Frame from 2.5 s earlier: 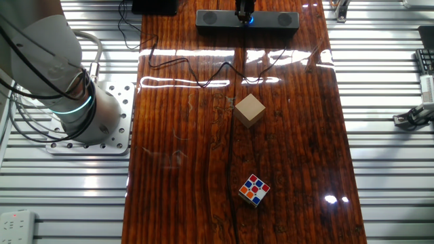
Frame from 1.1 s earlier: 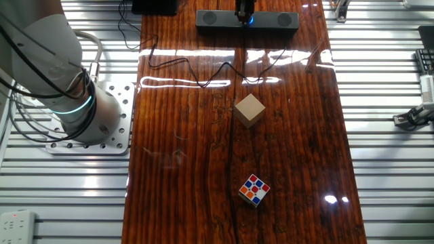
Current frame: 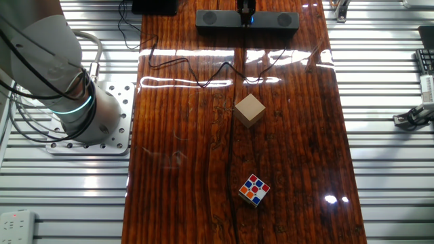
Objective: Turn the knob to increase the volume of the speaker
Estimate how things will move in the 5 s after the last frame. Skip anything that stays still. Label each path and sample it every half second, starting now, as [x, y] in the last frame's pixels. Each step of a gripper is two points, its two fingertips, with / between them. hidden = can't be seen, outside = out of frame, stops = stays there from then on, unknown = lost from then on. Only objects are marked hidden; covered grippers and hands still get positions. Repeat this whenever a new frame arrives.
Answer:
gripper: [249, 9]/[248, 26] [246, 9]/[252, 24] [243, 12]/[255, 21] [242, 14]/[256, 19] [240, 15]/[259, 16] stops

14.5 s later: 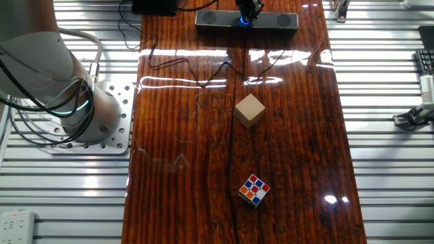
gripper: [246, 17]/[250, 22] [246, 16]/[250, 22] [246, 16]/[249, 22] [247, 16]/[249, 22] [247, 16]/[249, 22] [248, 16]/[248, 22] [248, 16]/[248, 22] [248, 16]/[248, 22] [248, 16]/[248, 24] [248, 10]/[249, 26] [246, 7]/[247, 23]

